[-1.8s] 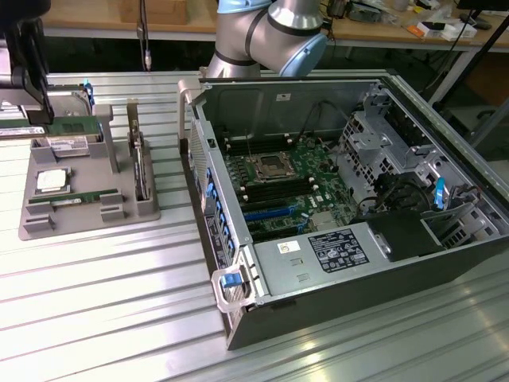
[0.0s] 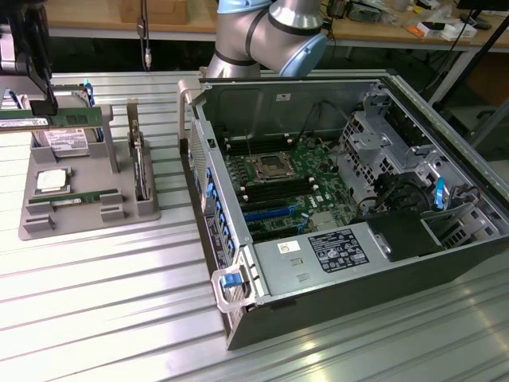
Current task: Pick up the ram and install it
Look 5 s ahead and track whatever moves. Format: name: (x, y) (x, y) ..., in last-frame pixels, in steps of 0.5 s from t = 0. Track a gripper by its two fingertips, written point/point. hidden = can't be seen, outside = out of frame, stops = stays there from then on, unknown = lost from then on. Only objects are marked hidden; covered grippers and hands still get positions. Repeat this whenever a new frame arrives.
green RAM stick: (38, 119) (47, 119) (56, 118) (66, 118) (79, 117) (89, 116) (102, 116) (116, 115) (129, 114) (142, 114) (154, 113)
gripper: (47, 110)/(47, 111) (55, 109)/(55, 110) (63, 109)/(63, 110) (75, 108)/(75, 109) (89, 108)/(89, 109) (100, 107)/(100, 108) (110, 107)/(110, 107) (124, 106)/(124, 107) (138, 105)/(138, 106) (154, 104)/(154, 105) (163, 104)/(164, 105)

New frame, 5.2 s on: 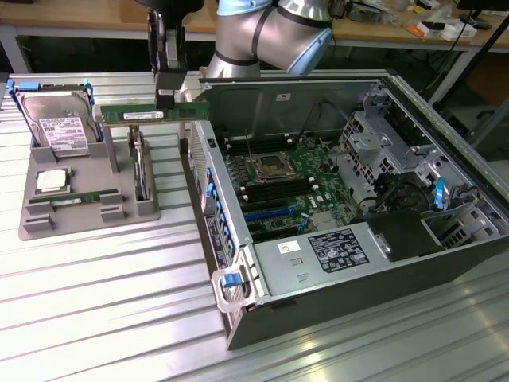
green RAM stick: (156, 113) (171, 112) (178, 112) (182, 111) (184, 111) (188, 111) (193, 111) (199, 110) (206, 110) (213, 110) (220, 109)
gripper: (167, 104)/(167, 105) (181, 103)/(181, 104) (188, 103)/(189, 104) (191, 103)/(191, 103) (193, 103)/(193, 103) (197, 102)/(197, 103) (201, 102)/(201, 103) (209, 102)/(209, 103) (216, 101)/(216, 102) (222, 101)/(222, 102) (230, 101)/(230, 102)

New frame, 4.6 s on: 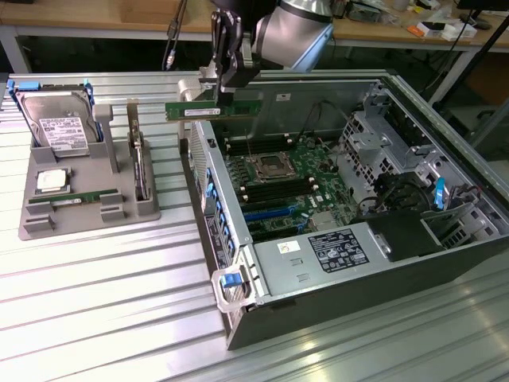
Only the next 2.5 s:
green RAM stick: (214, 110) (221, 109) (229, 108) (234, 108) (239, 108) (244, 108)
gripper: (223, 101)/(224, 102) (231, 101)/(231, 102) (236, 100)/(236, 101) (243, 100)/(244, 101) (248, 100)/(249, 101) (252, 100)/(253, 100)

